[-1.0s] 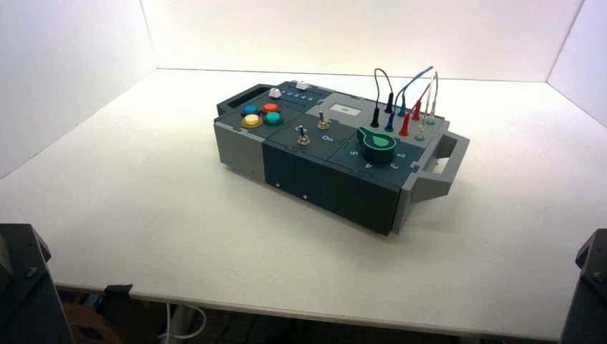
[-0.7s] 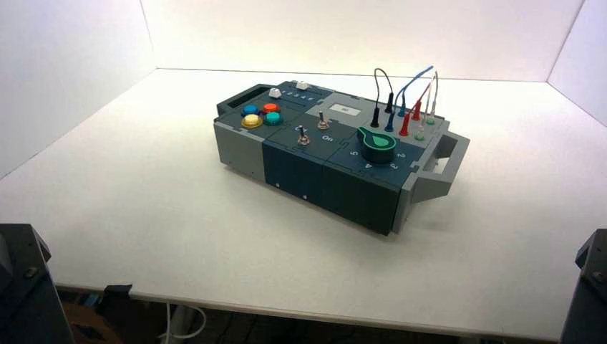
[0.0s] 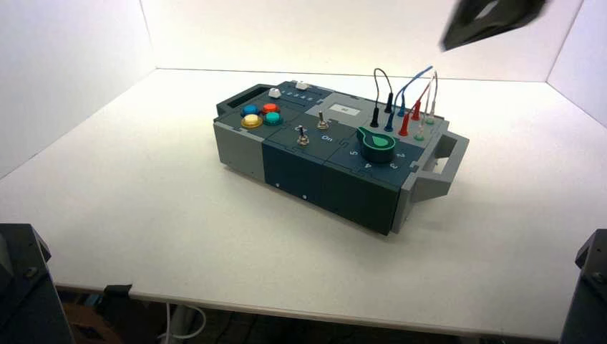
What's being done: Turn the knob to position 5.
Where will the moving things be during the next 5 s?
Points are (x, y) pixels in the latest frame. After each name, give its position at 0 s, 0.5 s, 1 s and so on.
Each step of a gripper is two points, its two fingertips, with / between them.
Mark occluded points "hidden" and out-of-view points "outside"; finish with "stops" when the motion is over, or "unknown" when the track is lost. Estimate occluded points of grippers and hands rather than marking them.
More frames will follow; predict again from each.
robot's right gripper: (460, 35)/(461, 35) (402, 59)/(402, 59) (379, 103)/(379, 103) (375, 117)/(375, 117) (369, 117)/(369, 117) (364, 119)/(364, 119) (370, 120)/(370, 120) (371, 123)/(371, 123) (368, 126)/(368, 126) (365, 129)/(365, 129) (364, 128)/(364, 128)

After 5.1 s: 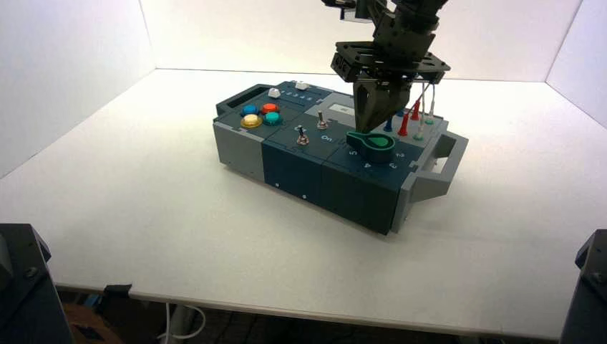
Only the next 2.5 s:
robot's right gripper: (362, 128)/(363, 128) (362, 129)/(362, 129) (360, 130)/(360, 130) (357, 131)/(357, 131) (346, 121)/(346, 121) (336, 21)/(336, 21)

